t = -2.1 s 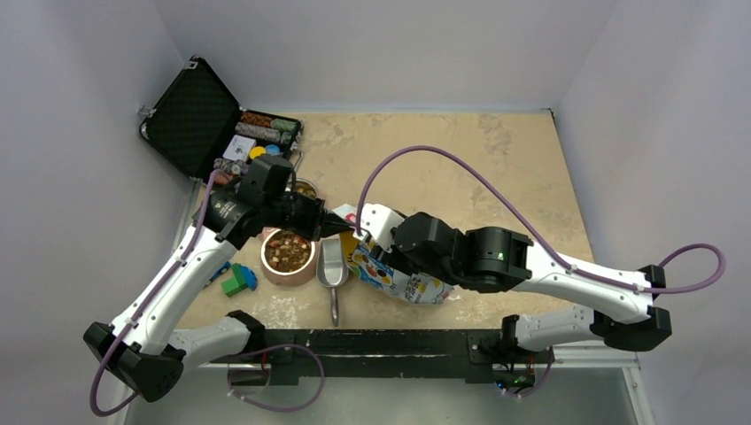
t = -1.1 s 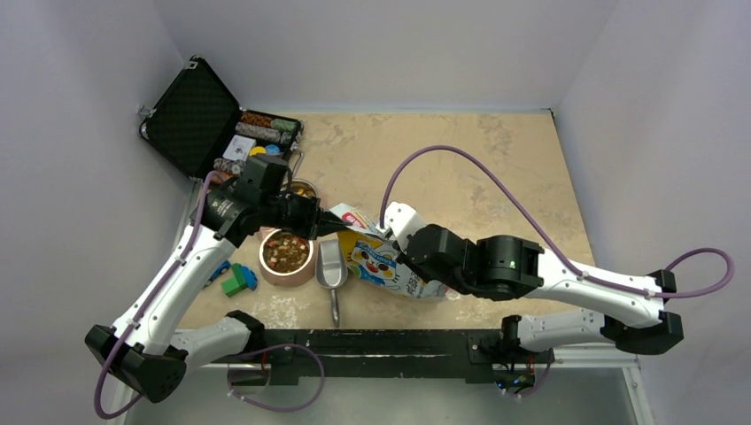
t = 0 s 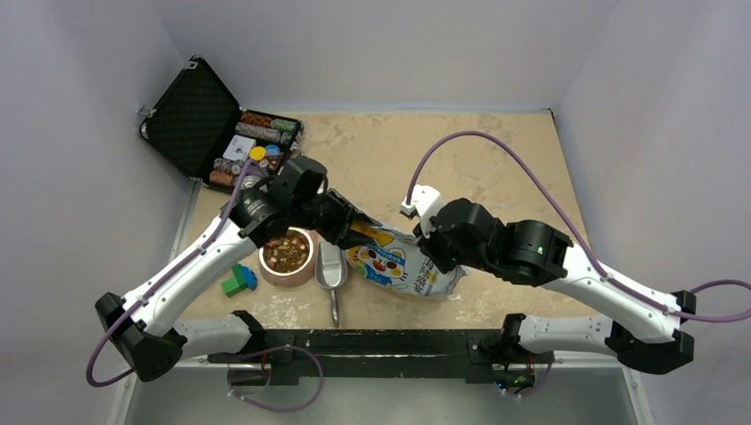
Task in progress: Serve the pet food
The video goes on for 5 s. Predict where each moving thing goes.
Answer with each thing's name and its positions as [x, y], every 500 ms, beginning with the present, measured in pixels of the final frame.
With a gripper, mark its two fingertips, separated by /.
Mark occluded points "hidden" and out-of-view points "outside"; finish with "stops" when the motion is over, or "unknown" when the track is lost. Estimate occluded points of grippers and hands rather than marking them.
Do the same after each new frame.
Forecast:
colorful pet food bag: [402, 259] [403, 255] [399, 252] [394, 248] [390, 244] [386, 243] [382, 247] [384, 250] [386, 252] stops
robot's left gripper: [373, 238]/[379, 225] [366, 218]/[366, 218] [357, 212]/[358, 210] [356, 193]/[356, 193] [348, 190]/[348, 190] [357, 183]/[357, 183] [312, 202]/[334, 179] [341, 242]/[361, 215] [367, 230]/[378, 213] [377, 226]/[378, 225] [376, 229]/[376, 229]
robot's right gripper: [423, 248]/[423, 248] [438, 257]/[442, 251] [448, 255]/[448, 255] [444, 253]/[444, 253] [434, 252]/[434, 252] [421, 271]/[421, 271] [427, 277]/[427, 277] [426, 274]/[426, 274] [426, 274]/[426, 274] [423, 274]/[428, 268] [383, 246]/[392, 235]

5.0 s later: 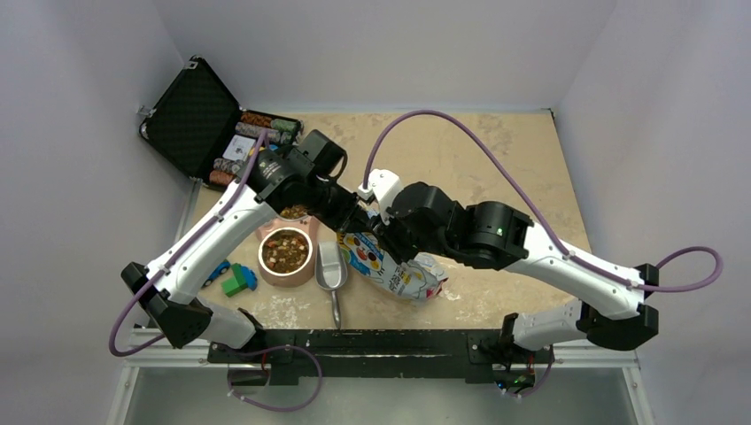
robot's left gripper: [375, 230]/[375, 230] [375, 231]/[375, 230] [374, 231]/[374, 231] [372, 230]/[372, 230] [373, 230]/[373, 230] [374, 230]/[374, 230] [374, 230]/[374, 229] [374, 229]/[374, 229] [361, 224]/[364, 219] [358, 218]/[358, 218] [354, 220]/[355, 217]
robot's right gripper: [381, 243]/[390, 232] [374, 235]/[379, 228] [377, 231]/[377, 231] [382, 240]/[385, 236] [388, 241]/[388, 241] [407, 250]/[407, 250] [414, 255]/[415, 253] [419, 256]/[419, 256] stops

